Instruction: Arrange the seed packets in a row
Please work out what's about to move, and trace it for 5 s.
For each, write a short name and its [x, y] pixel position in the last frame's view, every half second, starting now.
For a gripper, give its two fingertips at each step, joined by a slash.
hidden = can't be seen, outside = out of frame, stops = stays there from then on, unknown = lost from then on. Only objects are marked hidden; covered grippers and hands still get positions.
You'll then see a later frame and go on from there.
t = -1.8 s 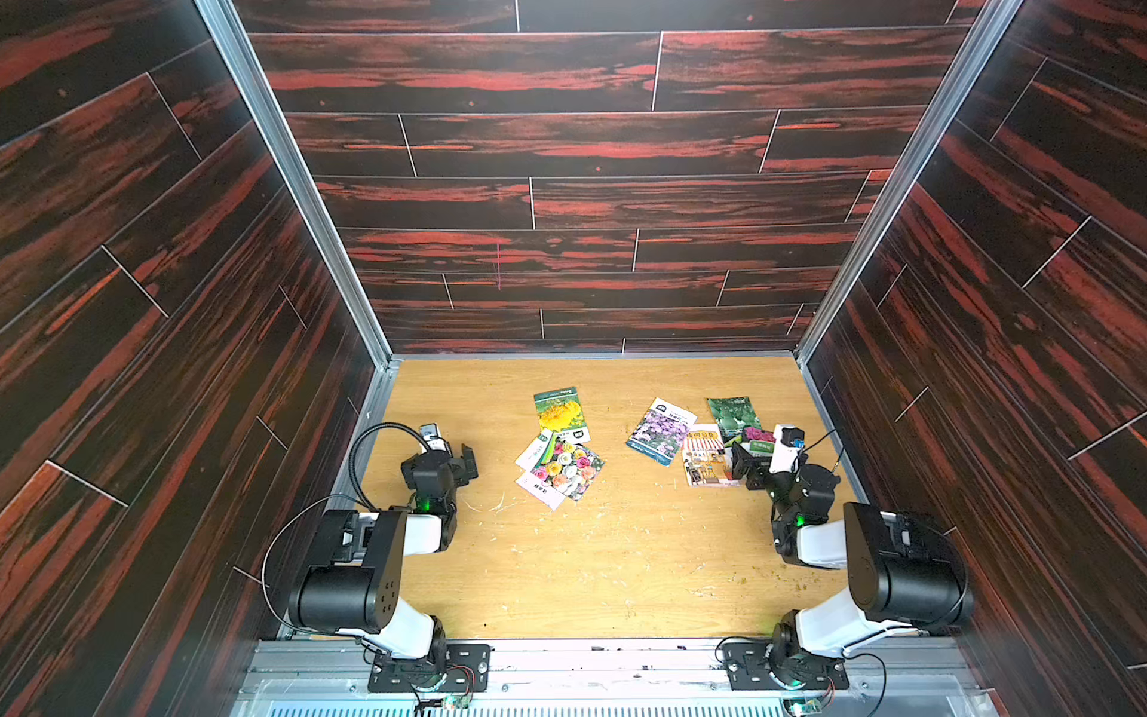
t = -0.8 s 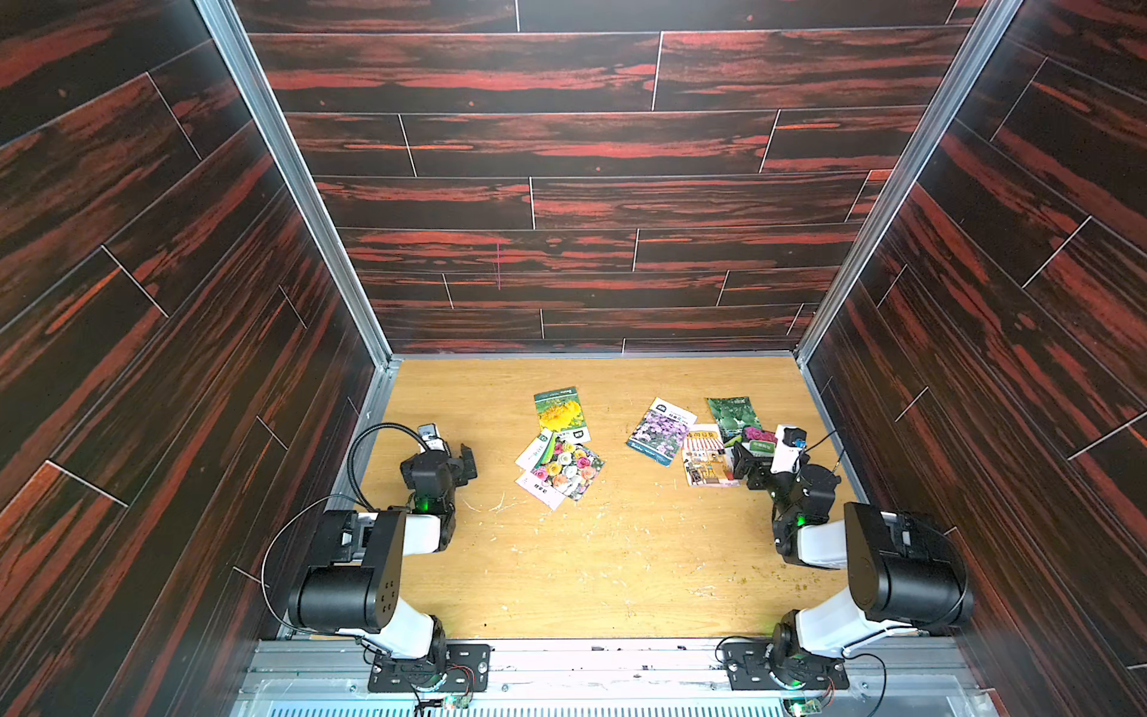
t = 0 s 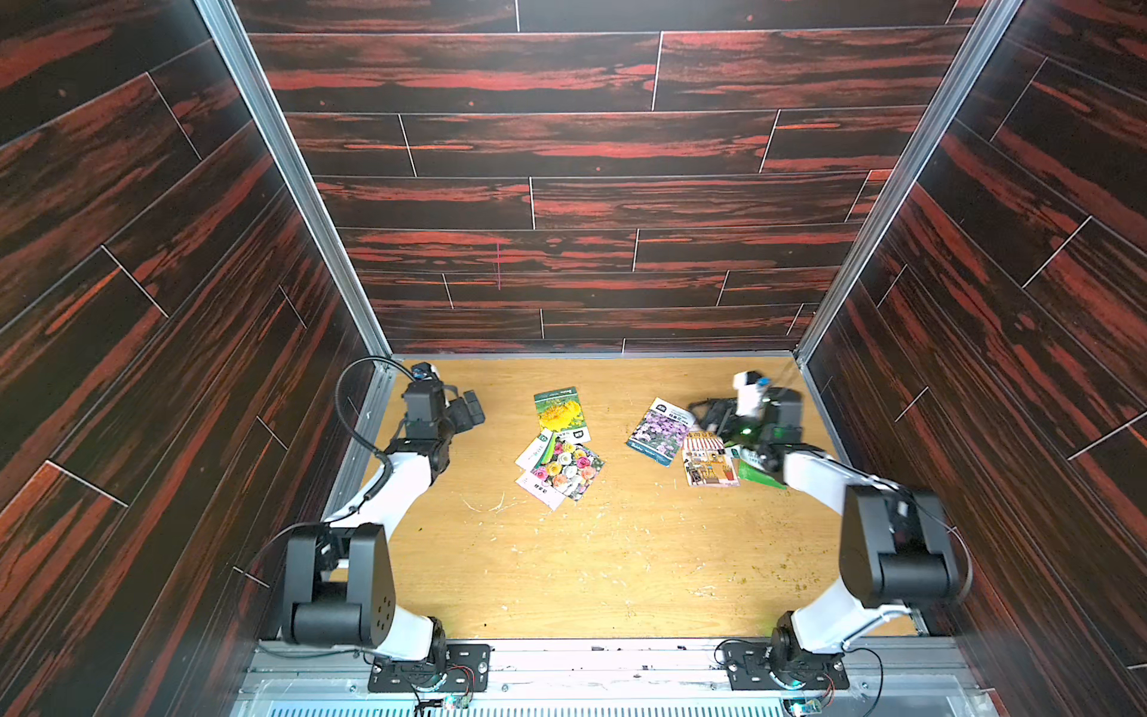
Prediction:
mixed flower seed packet: [561, 462] [561, 462] [558, 462] [557, 464] [565, 469] [572, 472] [578, 476] [579, 477] [569, 477] [526, 481] [490, 479]
robot's left gripper: [435, 412]/[476, 399] [477, 444]/[512, 427] [500, 448]/[527, 431] [536, 456]/[540, 452] [536, 453]/[543, 446] [518, 419]/[548, 407] [539, 442]/[562, 435] [570, 458]/[576, 457] [560, 455]/[560, 454] [485, 482]/[486, 481] [471, 482]/[471, 481]
robot's right gripper: [689, 406]/[715, 416] [612, 443]/[631, 454] [581, 454]/[601, 467] [576, 447]/[595, 461] [585, 453]/[586, 453] [598, 447]/[599, 447] [600, 451]/[600, 452] [602, 450]/[602, 450] [617, 428]/[619, 435] [557, 459]/[563, 467] [519, 454]/[521, 466]

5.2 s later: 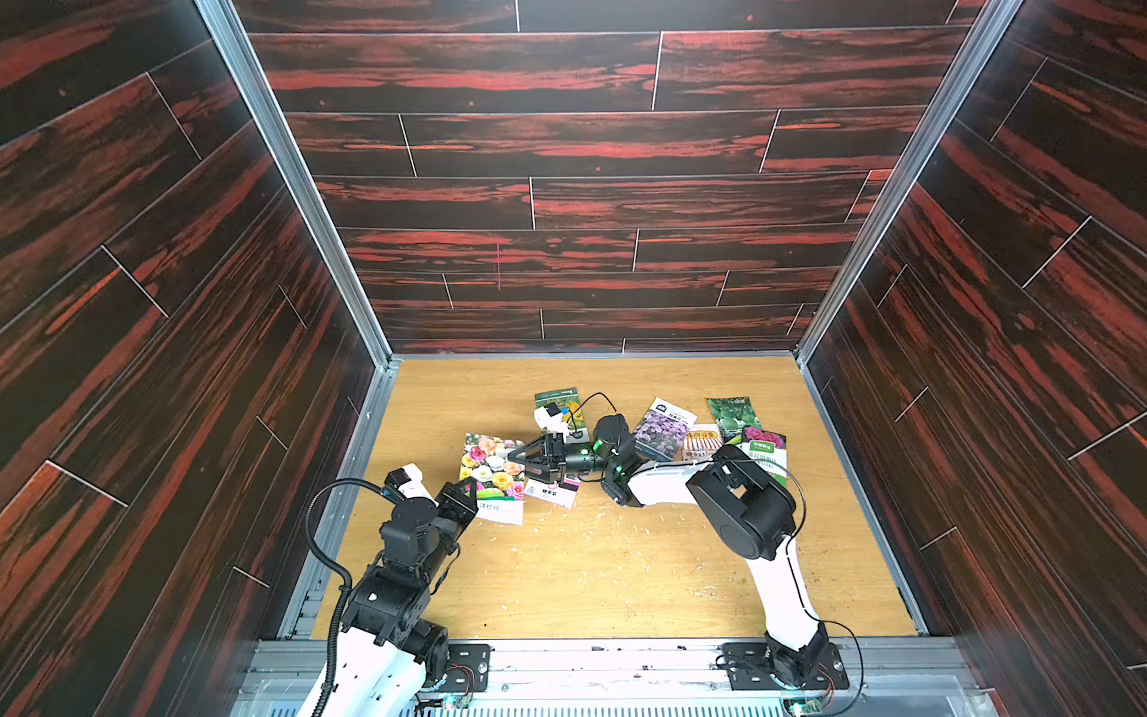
mixed flower seed packet: [491, 479] [491, 486] [444, 518] stops
yellow marigold seed packet: [561, 416] [561, 416] [561, 416] [561, 416] [561, 416] [561, 412] [563, 410] [563, 410] [554, 407] [568, 407] [608, 432]
pink and purple aster seed packet: [559, 473] [559, 473] [559, 473] [559, 473] [559, 473] [575, 448] stops
robot's left gripper: [473, 481]/[474, 481] [424, 500]/[454, 464] [408, 470]/[447, 434] [407, 471]/[447, 437] [406, 468]/[446, 433] [444, 448]/[483, 421] [512, 431]/[542, 411] [529, 435]/[554, 416] [560, 425]/[564, 421] [566, 424]/[567, 424] [596, 451]/[596, 451]
robot's right gripper: [510, 457]/[511, 466] [508, 472]/[508, 473] [458, 502]/[459, 502] [452, 499]/[453, 500] [446, 488]/[480, 500] [549, 465]/[580, 474] [592, 410]/[612, 423] [574, 404]/[592, 416] [572, 409]/[585, 423] [613, 401]/[622, 417] [632, 404]/[633, 418]

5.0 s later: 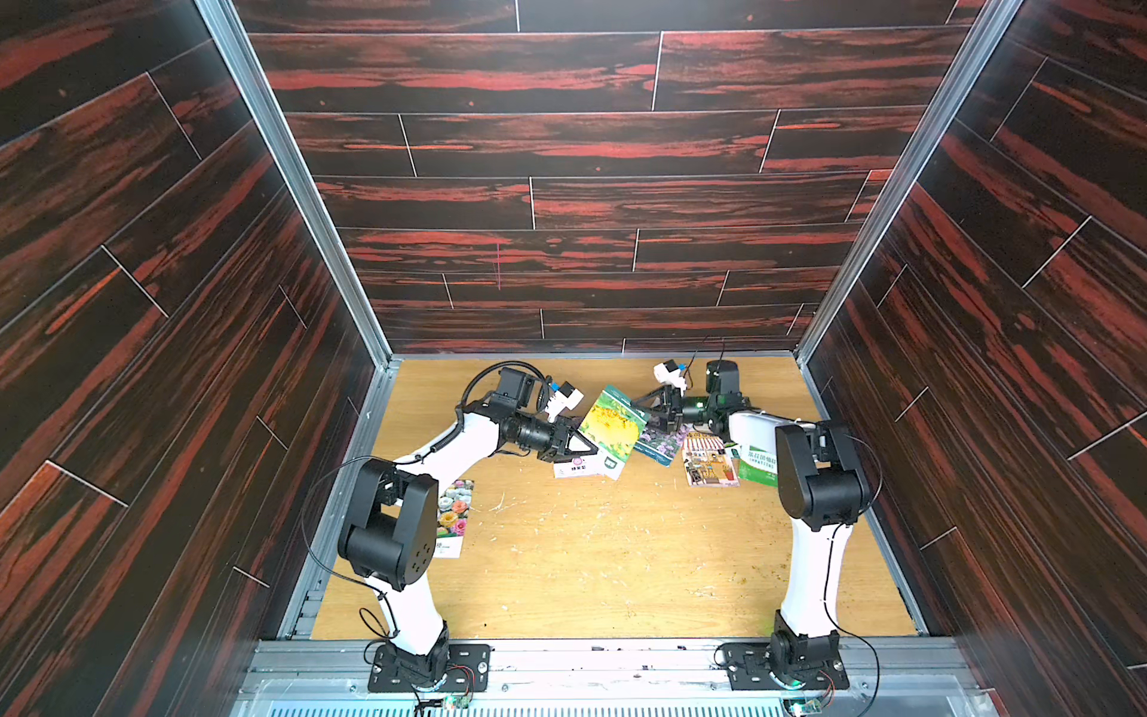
yellow marigold seed packet: [608, 432] [611, 427] [609, 387] [602, 390] [600, 393] [602, 397] [611, 412] [638, 458] [632, 458] [591, 474] [511, 493]
robot's left gripper: [596, 451]/[596, 451] [597, 448]/[597, 448] [561, 452]/[578, 440] [585, 448]/[602, 436] [596, 424]/[609, 414] [602, 411]/[602, 411] [608, 423]/[608, 423] [621, 470]/[622, 470] [616, 463]/[616, 463] [493, 444]/[515, 429] [412, 457]/[445, 433]
robot's right gripper: [632, 404]/[633, 418] [627, 412]/[627, 412] [630, 374]/[630, 375] [632, 380]/[633, 380] [620, 387]/[621, 387] [620, 396]/[620, 397] [635, 395]/[645, 406] [641, 425]/[641, 432] [633, 434]/[633, 434] [589, 459]/[590, 460] [513, 473]/[514, 473]

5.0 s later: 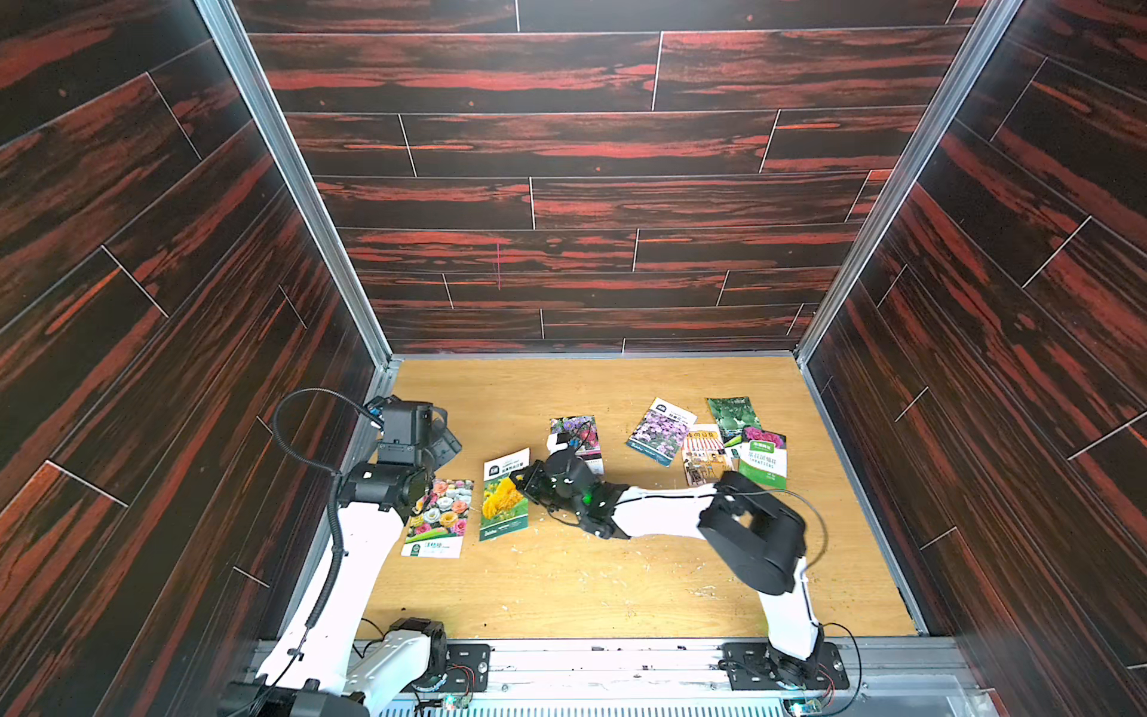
yellow marigold seed packet: [505, 495] [493, 506] [484, 514] [486, 516] [489, 520] [491, 522] stops
robot's left gripper: [410, 459]/[444, 434] [377, 476]/[420, 444] [381, 483]/[424, 452] [385, 485]/[427, 454] [386, 484]/[428, 455] [415, 484]/[455, 459] [402, 472]/[445, 445] stops
robot's right gripper: [512, 475]/[512, 475] [490, 487]/[491, 487] [498, 496]/[498, 496] [498, 493]/[500, 495] [492, 483]/[520, 502] [552, 463]/[583, 477] [476, 524]/[506, 523] [474, 537]/[503, 536] [479, 533]/[509, 534] [484, 529]/[515, 529] [505, 522]/[537, 522]

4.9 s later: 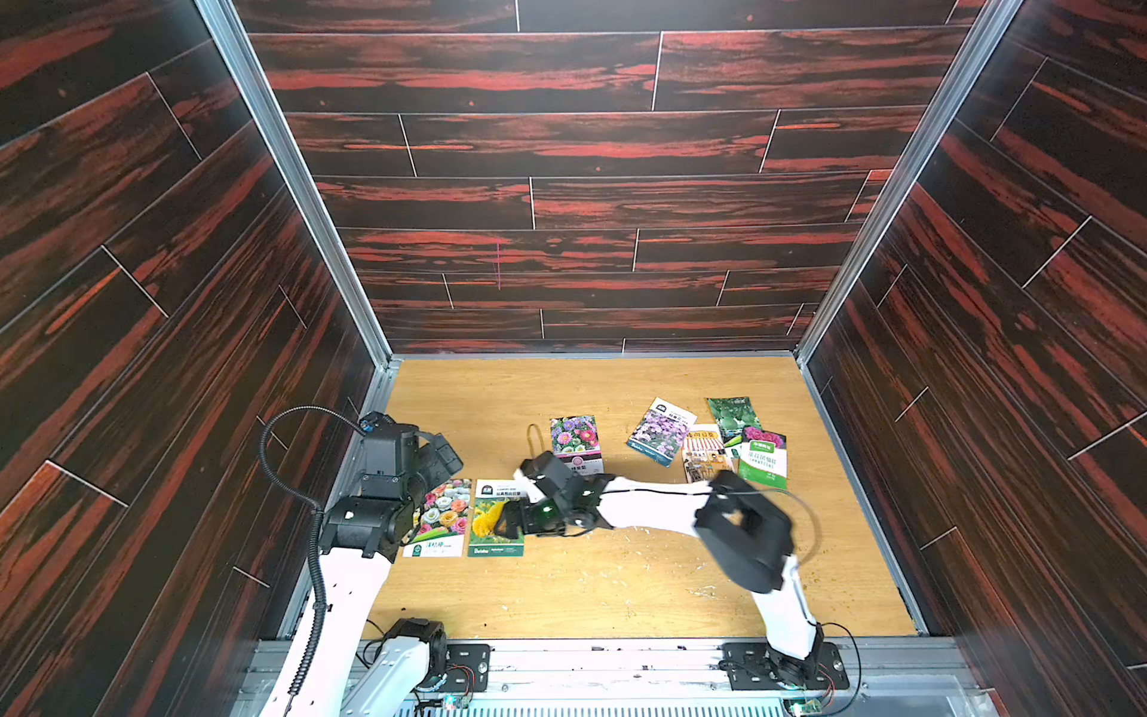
pink and purple aster seed packet: [575, 446] [575, 446] [575, 446] [575, 446] [586, 441] [572, 477] [560, 505] [552, 513] stops
robot's left gripper: [405, 473]/[448, 446] [478, 452]/[514, 430] [529, 451]/[559, 432] [554, 451]/[580, 431] [564, 448]/[587, 428] [543, 444]/[571, 426] [507, 439]/[538, 420] [501, 444]/[533, 425] stops
robot's right gripper: [496, 529]/[528, 528] [582, 417]/[609, 428] [587, 426]/[611, 438] [582, 432]/[600, 447] [586, 449]/[588, 451] [594, 458]/[595, 459] [554, 526]/[555, 526] [546, 527]/[547, 527] [545, 526]/[546, 526] [544, 529]/[545, 529] [533, 520]/[568, 526]

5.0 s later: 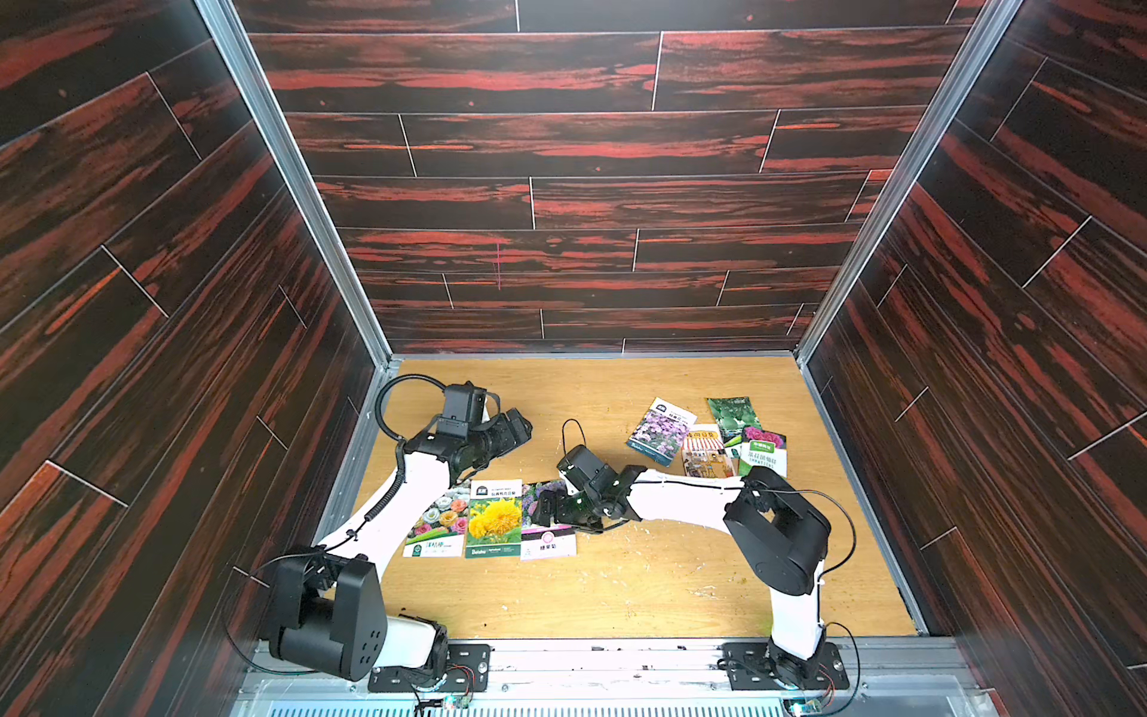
lilac flower packet with blue band: [661, 432] [661, 432] [661, 432] [660, 431] [655, 427] [654, 427] [612, 484] [605, 508] [602, 515] stops
robot's left gripper: [498, 447]/[530, 427] [512, 444]/[547, 426] [584, 418]/[615, 408] [619, 431]/[647, 421] [628, 438]/[652, 426] [604, 444]/[630, 431] [552, 434]/[585, 422] [526, 453]/[560, 437] [525, 450]/[560, 434] [526, 450]/[560, 435] [560, 435]/[595, 425]
robot's right gripper: [534, 519]/[571, 525] [621, 482]/[659, 495] [664, 416]/[692, 439] [660, 415]/[682, 437] [661, 429]/[665, 434] [663, 427]/[664, 428] [620, 487]/[621, 488] [616, 513]/[617, 514] [612, 516]/[614, 517] [607, 518]/[629, 528] [669, 461]/[699, 476]

